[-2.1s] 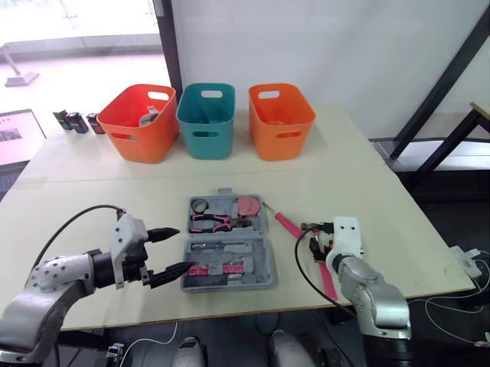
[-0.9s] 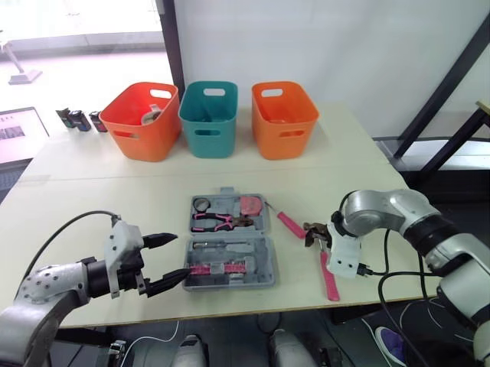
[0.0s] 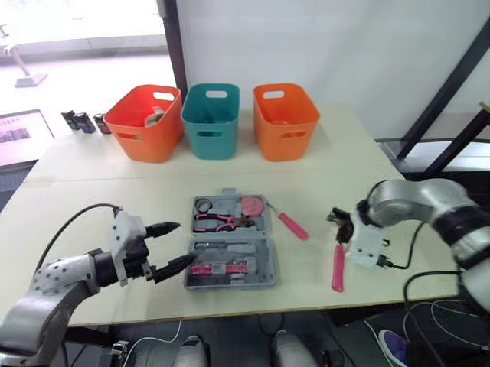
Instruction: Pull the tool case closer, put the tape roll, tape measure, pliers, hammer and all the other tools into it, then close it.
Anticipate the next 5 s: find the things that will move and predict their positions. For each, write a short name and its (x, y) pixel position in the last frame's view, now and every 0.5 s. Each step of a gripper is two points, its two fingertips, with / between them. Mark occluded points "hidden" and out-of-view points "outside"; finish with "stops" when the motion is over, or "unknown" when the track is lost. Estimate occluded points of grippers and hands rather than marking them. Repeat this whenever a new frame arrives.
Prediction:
pink-handled hammer: (339, 252) (329, 236) (328, 247) (325, 251) (323, 251) (323, 251) (323, 251) (323, 251) (328, 226) (267, 238) (238, 247)
left gripper: (181, 225)/(198, 256) (186, 227)/(191, 271) (184, 226)/(188, 268) (183, 220)/(189, 263) (183, 214)/(191, 254) (183, 211)/(191, 251) (183, 209)/(191, 248) (183, 208)/(191, 247) (181, 203)/(190, 241) (165, 211)/(175, 247) (156, 228)/(164, 265)
right gripper: (338, 239)/(342, 240) (335, 248)/(339, 244) (326, 255)/(333, 251) (316, 257)/(333, 252) (317, 265)/(338, 260) (319, 262)/(335, 258) (322, 259)/(332, 256) (323, 260)/(330, 258) (328, 238)/(334, 236) (277, 243)/(280, 239) (252, 249)/(253, 243)

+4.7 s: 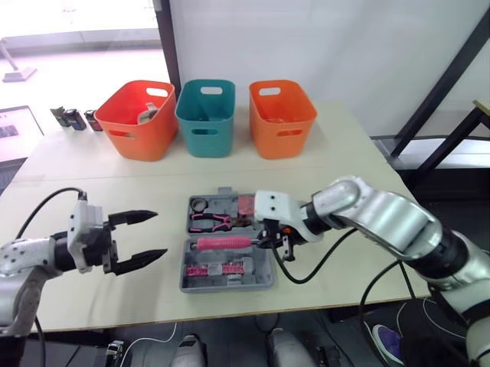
pink-handled hammer: (243, 243) (236, 250) (229, 253) (225, 254) (222, 254) (224, 252) (224, 249) (224, 248) (221, 250) (215, 255) (214, 256)
grey tool case: (228, 242) (228, 242) (228, 242) (226, 241) (224, 240) (224, 240) (223, 240) (222, 240) (219, 241) stops
left gripper: (158, 214)/(168, 249) (154, 237)/(161, 276) (151, 252)/(156, 294) (152, 252)/(157, 293) (153, 249)/(158, 291) (154, 246)/(159, 287) (154, 246)/(160, 287) (155, 245)/(160, 286) (155, 244)/(160, 285) (156, 244)/(161, 285) (159, 242)/(163, 283)
right gripper: (257, 245)/(259, 240) (249, 251)/(250, 245) (240, 254)/(240, 248) (235, 255)/(235, 250) (233, 256)/(233, 251) (234, 255)/(234, 249) (235, 251)/(235, 246) (234, 250)/(234, 245) (231, 252)/(231, 246) (219, 261)/(224, 245) (208, 252)/(211, 245)

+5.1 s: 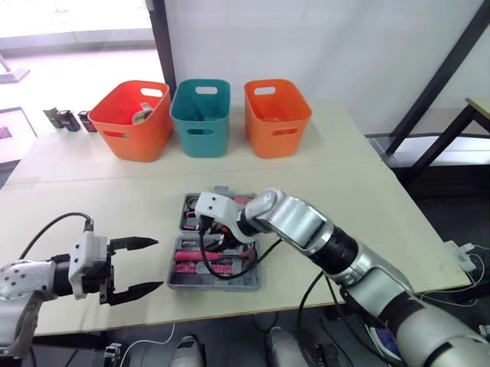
pink-handled screwdriver: hidden hidden hidden (279, 222) (281, 222) (284, 222) (284, 222) (284, 222) (289, 223) (295, 240) (298, 255)
left gripper: (159, 242)/(164, 282) (157, 241)/(163, 281) (156, 240)/(161, 280) (154, 241)/(160, 281) (121, 246)/(132, 281) (64, 257)/(82, 284) (98, 258)/(111, 288) (143, 252)/(151, 289) (156, 250)/(163, 289) (158, 249)/(165, 287) (158, 247)/(165, 285)
right gripper: (205, 249)/(208, 245) (212, 254)/(215, 250) (219, 258)/(221, 255) (227, 261)/(228, 258) (280, 259)/(290, 248) (361, 262)/(384, 240) (329, 251)/(351, 231) (288, 232)/(306, 220) (285, 231)/(298, 225) (292, 249)/(302, 247) (291, 253)/(310, 252)

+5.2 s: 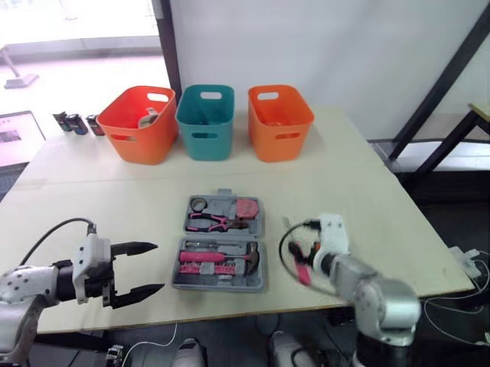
pink-handled screwdriver: (298, 254) (298, 254) (298, 254) (298, 252) (300, 240) (296, 240) (297, 241) (298, 242) (292, 230) (281, 207) (251, 230)
left gripper: (158, 246)/(165, 284) (165, 245)/(171, 284) (164, 248)/(172, 286) (164, 247)/(172, 285) (164, 246)/(174, 283) (168, 242)/(176, 280) (167, 243)/(174, 281) (166, 241)/(173, 279) (162, 236)/(169, 272) (153, 229)/(162, 263) (145, 238)/(151, 274)
right gripper: (290, 245)/(315, 245) (294, 213)/(309, 249) (291, 250)/(308, 244) (293, 251)/(300, 249) (295, 241)/(301, 236) (291, 234)/(298, 231) (281, 242)/(304, 239) (279, 245)/(310, 243) (279, 232)/(302, 230) (274, 211)/(285, 208) (249, 234)/(252, 230)

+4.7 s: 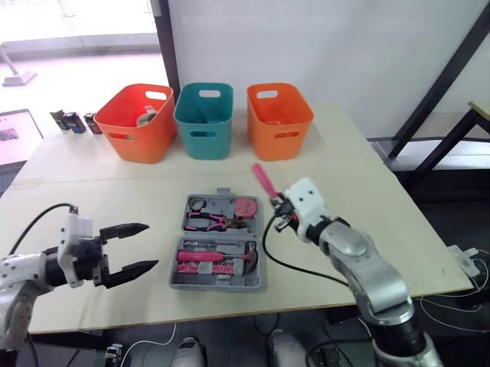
pink-handled screwdriver: (276, 198) (234, 252) (217, 277) (213, 279) stops
left gripper: (149, 226)/(159, 260) (142, 246)/(146, 284) (139, 259)/(141, 300) (140, 262)/(142, 304) (141, 259)/(143, 301) (143, 257)/(145, 298) (145, 255)/(147, 294) (146, 246)/(151, 284) (165, 221)/(172, 228) (185, 224)/(186, 226) (179, 226)/(181, 228)
right gripper: (273, 203)/(279, 199) (233, 255)/(235, 250) (217, 279)/(217, 274) (212, 281)/(212, 276) (207, 281)/(207, 276) (205, 281)/(206, 276) (204, 281)/(204, 277) (206, 278)/(207, 274) (256, 227)/(259, 224) (253, 245)/(255, 241) (246, 245)/(248, 242)

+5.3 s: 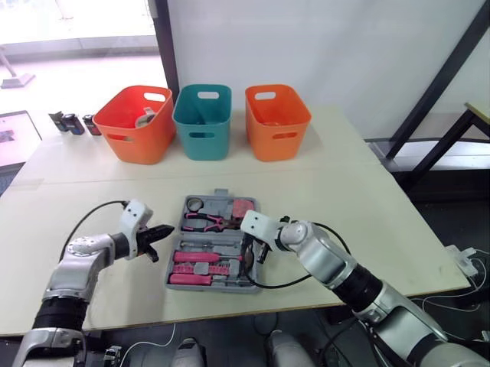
pink-handled hammer: (215, 258) (215, 258) (214, 274) (215, 275) (216, 276) (216, 276) (216, 276) (215, 276) (213, 277) (208, 278) (207, 277)
pink-handled screwdriver: (211, 281) (211, 281) (212, 300) (214, 302) (215, 303) (215, 303) (215, 303) (215, 303) (212, 304) stops
grey tool case: (217, 244) (217, 244) (214, 258) (216, 259) (217, 260) (217, 260) (217, 260) (216, 260) (213, 261) (208, 262) (205, 258)
left gripper: (173, 226)/(175, 228) (181, 235)/(184, 236) (173, 254)/(175, 256) (176, 254)/(178, 256) (170, 252)/(172, 254) (151, 248)/(153, 250) (185, 274)/(186, 277) (193, 287)/(194, 291) (192, 287)/(193, 291) stops
right gripper: (244, 245)/(247, 242) (244, 245)/(247, 242) (242, 254)/(244, 251) (244, 256)/(247, 253) (253, 252)/(256, 248) (273, 236)/(275, 233) (255, 234)/(256, 231) (245, 225)/(246, 222) (234, 220)/(235, 217) (223, 214)/(224, 211) (219, 209)/(220, 206)

